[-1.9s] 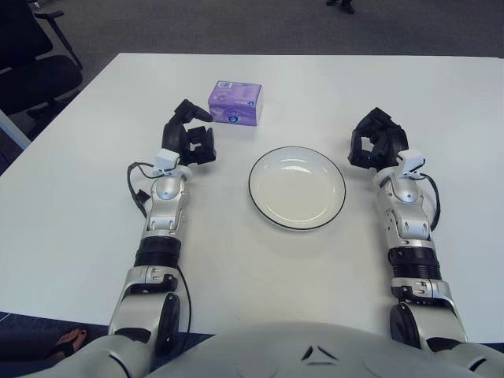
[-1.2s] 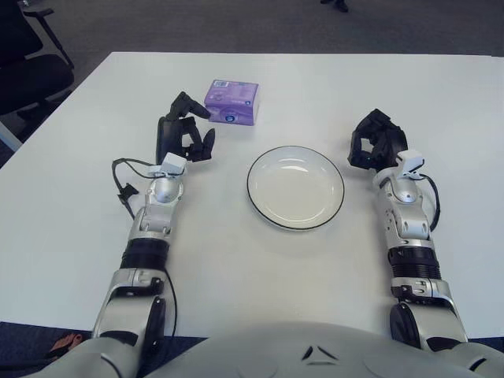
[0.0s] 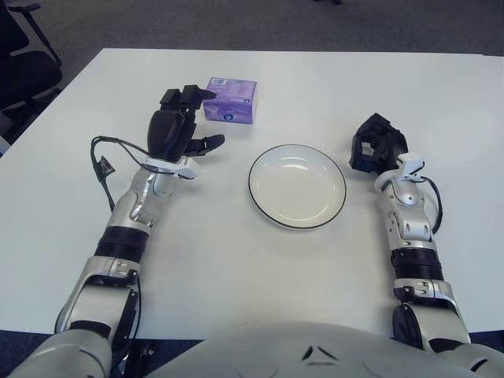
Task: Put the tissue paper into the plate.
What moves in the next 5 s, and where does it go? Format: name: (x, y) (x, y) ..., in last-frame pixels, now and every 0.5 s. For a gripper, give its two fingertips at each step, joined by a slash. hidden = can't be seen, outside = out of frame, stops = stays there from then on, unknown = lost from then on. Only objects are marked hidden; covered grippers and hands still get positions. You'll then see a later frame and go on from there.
left gripper: (224, 138)/(216, 95) (230, 131)/(228, 78) (235, 124)/(239, 61) (242, 115)/(254, 55) (239, 120)/(254, 67) (239, 119)/(251, 69) (240, 121)/(249, 74) (241, 123)/(247, 78) (244, 125)/(247, 83) (246, 126)/(248, 85) (245, 129)/(251, 88)

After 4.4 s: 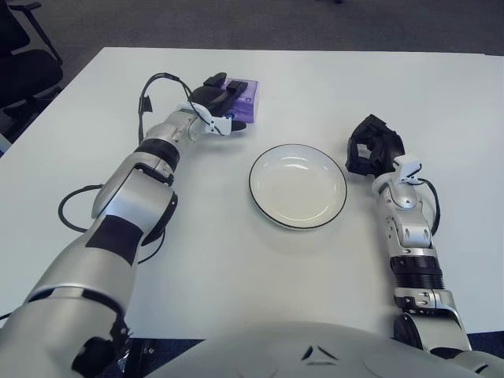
purple tissue pack: (232, 101) (235, 102) (237, 106) (237, 114) (235, 122) (234, 126) stops
left gripper: (247, 125)/(247, 84) (245, 128)/(251, 87) (238, 137)/(251, 96) (229, 150)/(249, 108) (224, 160)/(247, 116) (222, 164)/(246, 119) (223, 159)/(247, 109) (225, 146)/(249, 88) (225, 141)/(254, 83) (222, 143)/(258, 90) (220, 145)/(263, 97)

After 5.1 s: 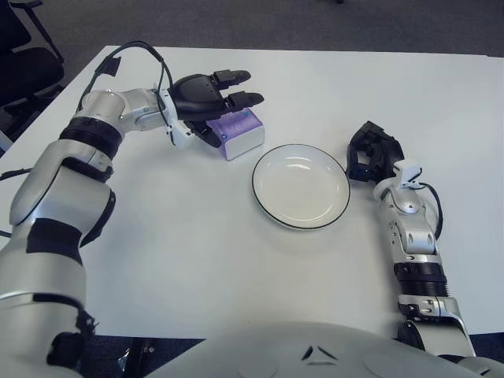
purple tissue pack: (235, 128) (236, 127) (238, 126) (241, 123) (244, 124) (245, 126) (244, 125) (238, 123) (239, 118) (246, 112) (253, 106)
left gripper: (220, 146)/(264, 98) (217, 153)/(259, 108) (222, 156)/(261, 110) (229, 154)/(265, 108) (233, 154)/(267, 110) (234, 152)/(268, 116) (233, 148)/(267, 117) (227, 145)/(259, 116) (227, 142)/(262, 110) (232, 139)/(273, 101) (237, 136)/(283, 92)

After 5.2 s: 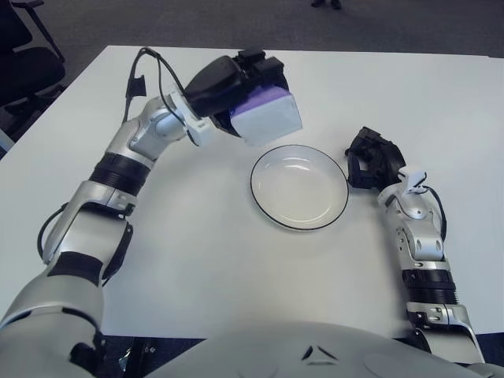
purple tissue pack: (256, 104) (265, 136) (276, 165) (292, 179) (300, 183) (304, 183) (302, 183) stops
left gripper: (239, 135)/(287, 89) (244, 164)/(297, 125) (252, 189)/(307, 157) (268, 201)/(320, 170) (275, 203)/(329, 177) (283, 206)/(332, 178) (283, 209)/(332, 179) (277, 212)/(331, 183) (275, 214)/(335, 180) (274, 213)/(341, 172) (270, 211)/(338, 164)

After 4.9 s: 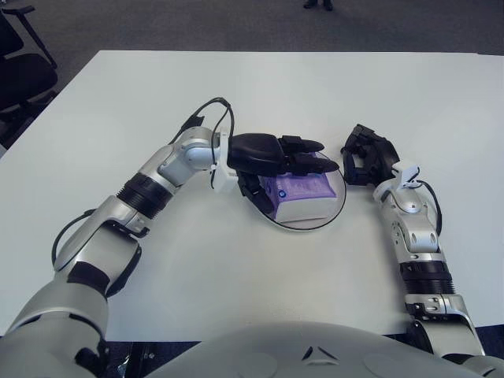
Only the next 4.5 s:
left gripper: (272, 212)/(339, 167) (265, 209)/(334, 153) (256, 193)/(324, 131) (236, 171)/(287, 122) (216, 150)/(249, 114) (198, 132)/(216, 112) (191, 132)/(201, 135) (189, 135)/(196, 146) (189, 139)/(194, 153) (189, 143)/(192, 160)
right gripper: (346, 150)/(343, 151) (346, 150)/(343, 151) (347, 148)/(342, 150) (349, 147)/(345, 150) (350, 146)/(347, 149) (351, 146)/(350, 148) (352, 146)/(350, 148) (353, 146)/(351, 148) stops

